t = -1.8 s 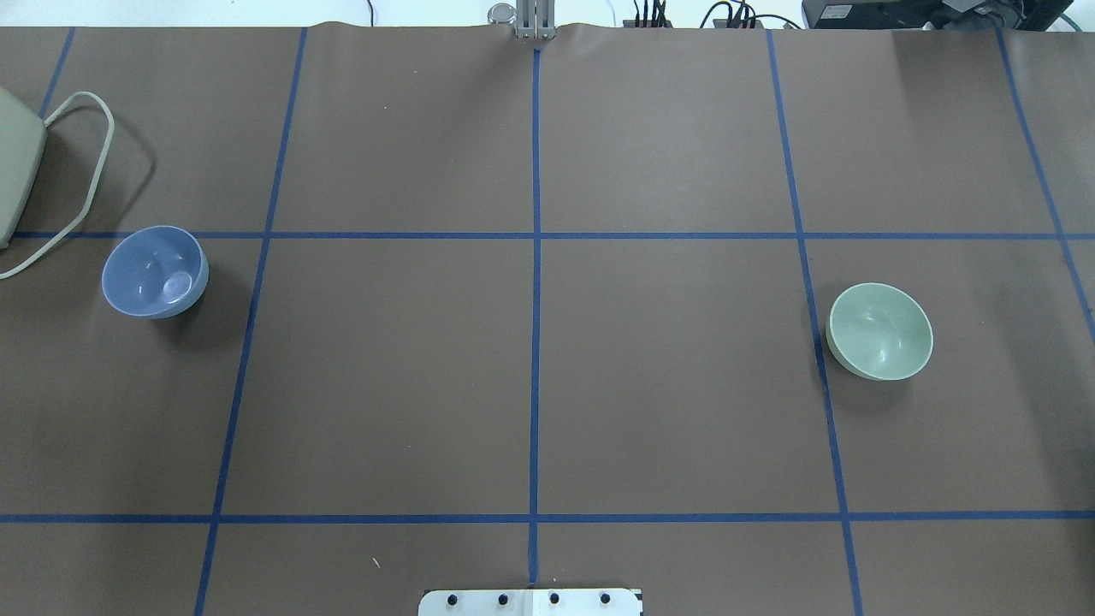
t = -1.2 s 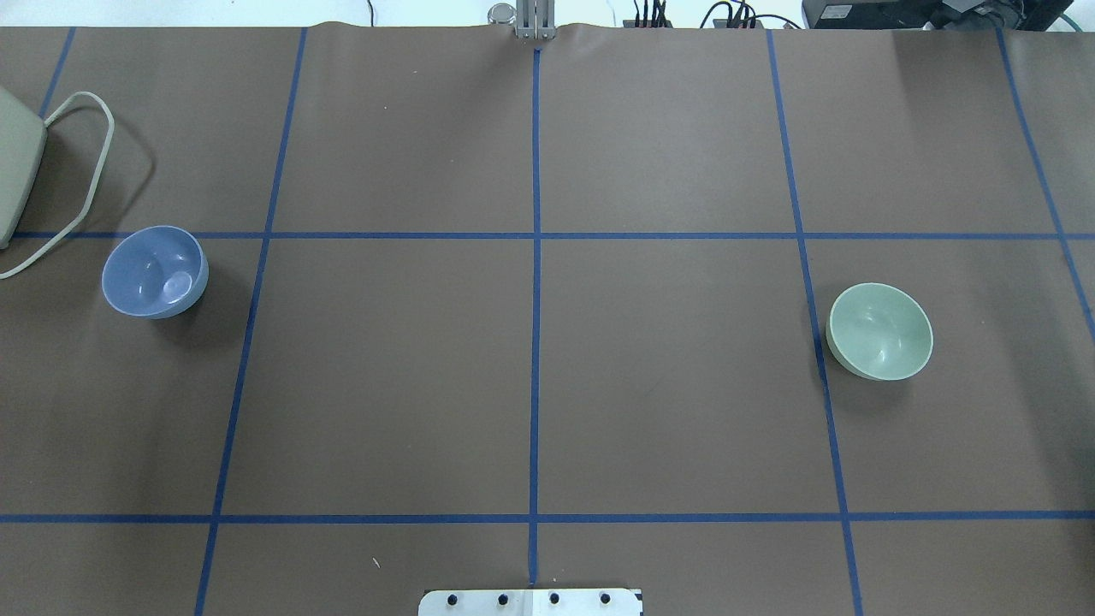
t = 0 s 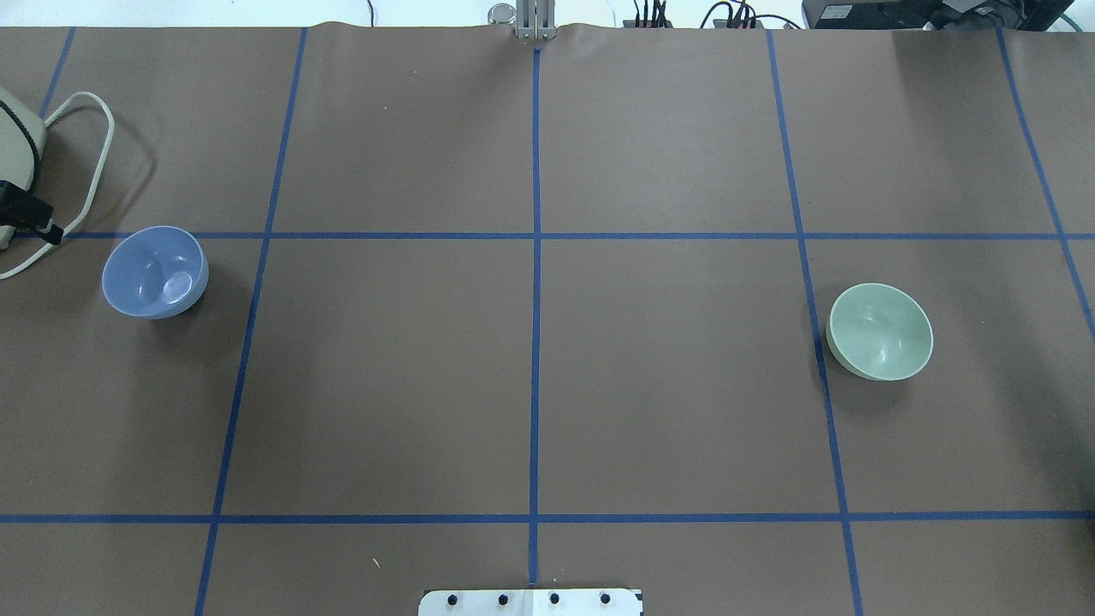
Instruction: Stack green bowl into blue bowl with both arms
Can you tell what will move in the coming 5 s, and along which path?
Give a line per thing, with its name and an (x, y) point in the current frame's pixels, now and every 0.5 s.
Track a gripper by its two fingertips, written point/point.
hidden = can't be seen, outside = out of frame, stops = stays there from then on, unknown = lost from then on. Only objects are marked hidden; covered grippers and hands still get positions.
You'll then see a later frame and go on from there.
blue bowl: (154, 272) (154, 272) (154, 272) (154, 272) (154, 272) (154, 272) (162, 272) (175, 266) (221, 239) (274, 206) (353, 239)
robot's left gripper: outside/(52, 239) (34, 231)/(96, 233) (69, 250)/(126, 251) (83, 257)/(133, 258) (104, 262)/(126, 262) (107, 265)/(128, 265) (119, 273)/(129, 274) (132, 270)/(134, 270) (176, 245)/(178, 244) (223, 219)/(225, 219) (342, 261)/(344, 260)
robot's right gripper: outside (1057, 242)/outside (1010, 267)/(1060, 250) (973, 280)/(1020, 263) (964, 285)/(1010, 267) (961, 287)/(1007, 269) (957, 289)/(1004, 271) (951, 291)/(994, 273) (939, 291)/(978, 275) (917, 301)/(954, 287) (909, 308)/(945, 293)

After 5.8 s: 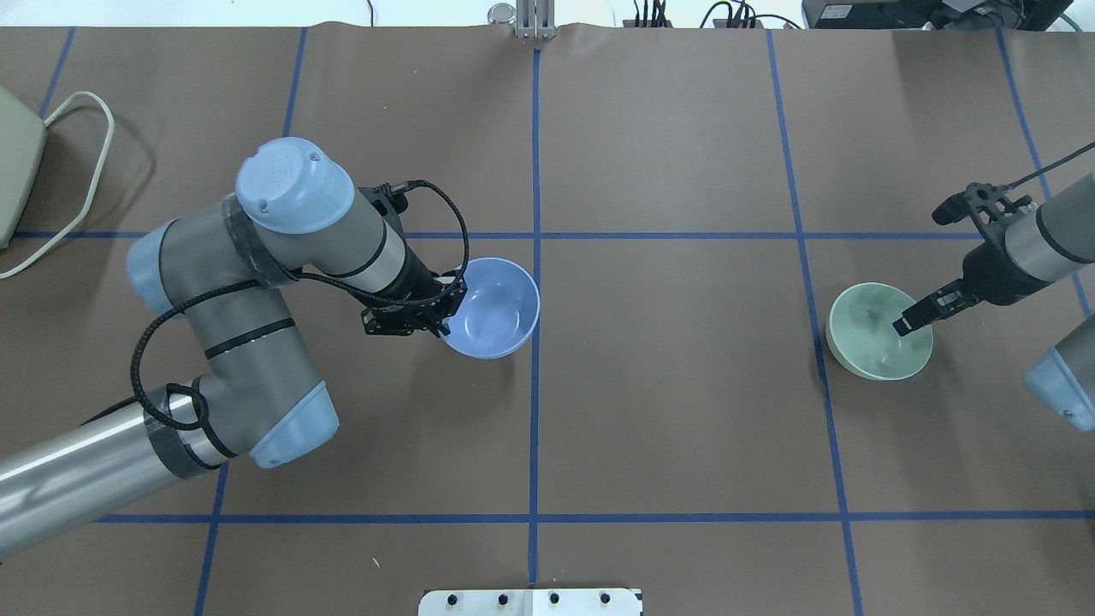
blue bowl: (489, 308) (512, 311) (527, 308) (529, 314) stops
robot's left gripper: (439, 328)/(441, 327) (467, 331)/(469, 330) (482, 331)/(484, 330) (483, 336)/(486, 335) (486, 336)/(488, 335) (475, 338)/(505, 325) (455, 303)/(493, 283) (435, 282)/(473, 261) (425, 276)/(463, 255) (417, 280)/(455, 259) (415, 278)/(453, 256)
robot's right gripper: (899, 329)/(932, 314) (897, 333)/(930, 318) (897, 334)/(929, 318) (896, 335)/(928, 319) (895, 336)/(928, 320) (896, 335)/(924, 322) (901, 331)/(913, 325) (904, 325)/(910, 322) stops

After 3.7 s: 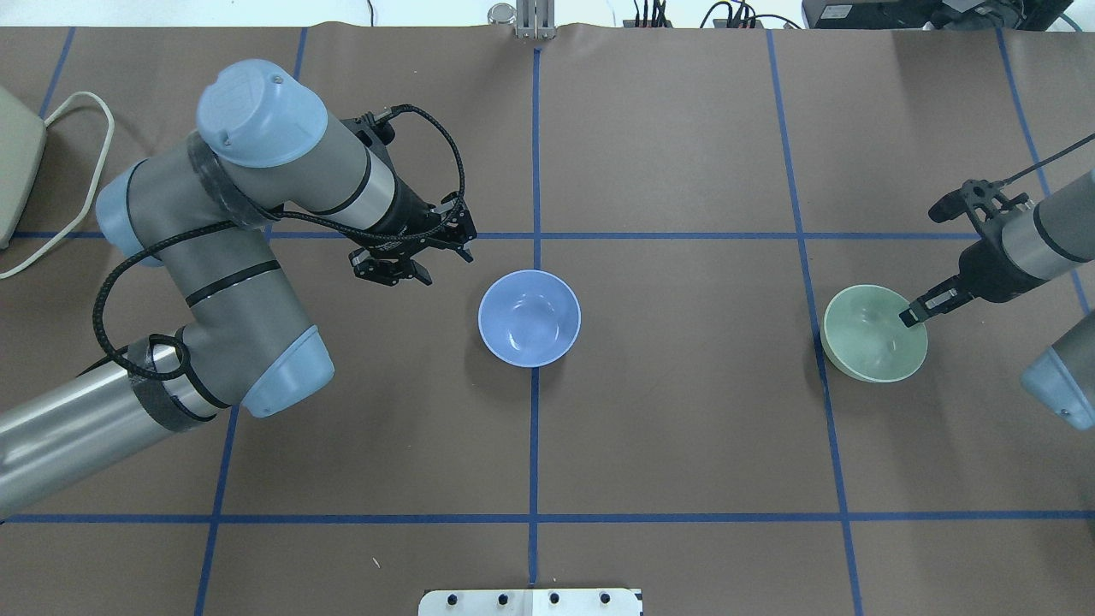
green bowl: (874, 334) (876, 330) (878, 326) (879, 322) (868, 291) (809, 249) (707, 225) (603, 246) (541, 279) (524, 301) (528, 303)
robot's left gripper: (430, 277)/(467, 256) (419, 279)/(457, 258) (417, 280)/(455, 258) (411, 275)/(449, 254) (376, 256)/(413, 237) (267, 225)/(305, 212) (186, 203)/(226, 199) (117, 188)/(156, 192) (94, 190)/(132, 197) stops
robot's right gripper: (905, 321)/(910, 318) (907, 320)/(910, 318) (909, 320)/(910, 319) (908, 308)/(910, 307) (904, 283)/(906, 282) (849, 236)/(851, 236) (745, 222)/(748, 222) (639, 249)/(642, 249) (578, 284)/(581, 284) (573, 299)/(576, 299) (576, 300)/(579, 300)

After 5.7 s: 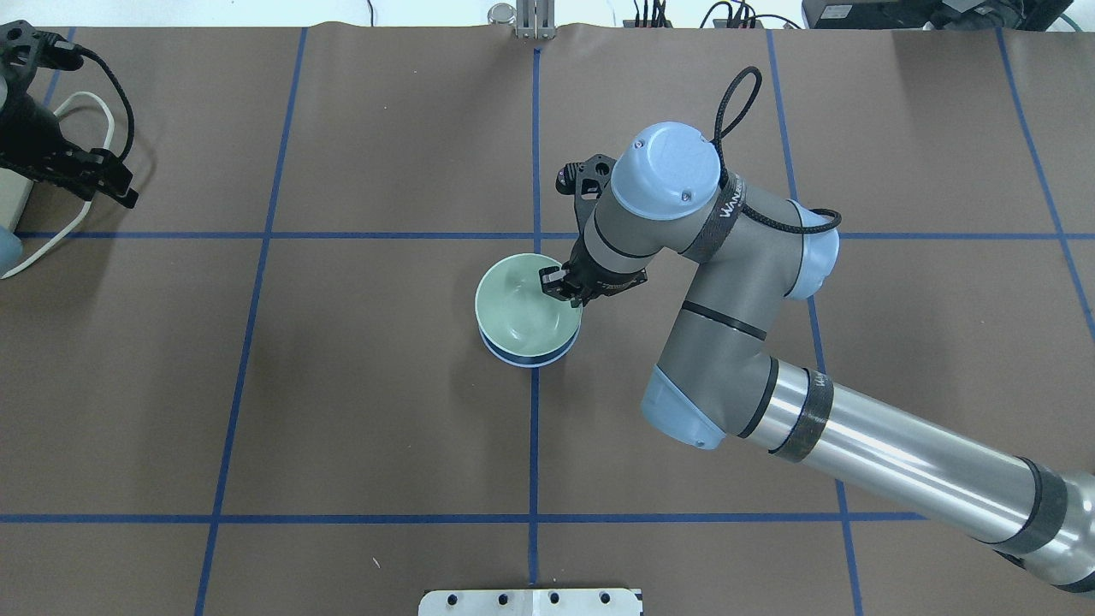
robot's left gripper: (93, 194)/(132, 201) (93, 195)/(133, 202) (93, 195)/(134, 202) (92, 194)/(133, 201) (91, 195)/(132, 202) (92, 196)/(133, 203) (91, 196)/(133, 203) (88, 195)/(135, 203) (72, 186)/(129, 195) (12, 159)/(79, 170) outside
robot's right gripper: (575, 302)/(578, 301) (573, 301)/(576, 301) (572, 301)/(575, 300) (573, 302)/(578, 301) (562, 305)/(594, 298) (551, 306)/(612, 292) (551, 305)/(612, 291) (558, 281)/(617, 266) (653, 237)/(711, 227) (824, 200)/(893, 188) (977, 223)/(1053, 204)

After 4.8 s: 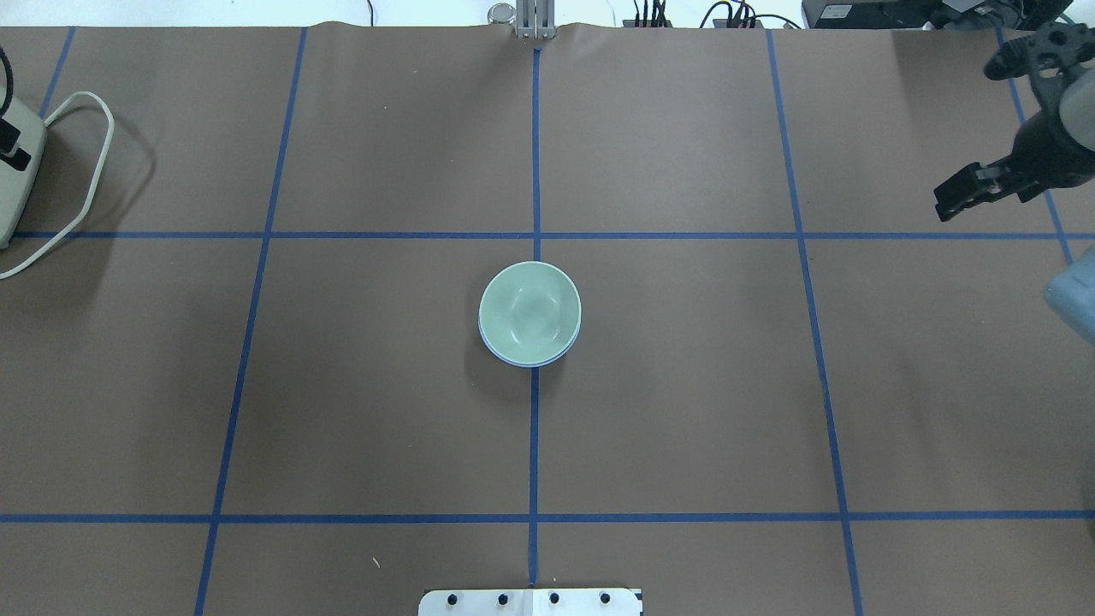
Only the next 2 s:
robot's left gripper: outside/(19, 166) outside outside stops
robot's right gripper: (943, 214)/(1017, 196) (1026, 238)/outside outside outside outside

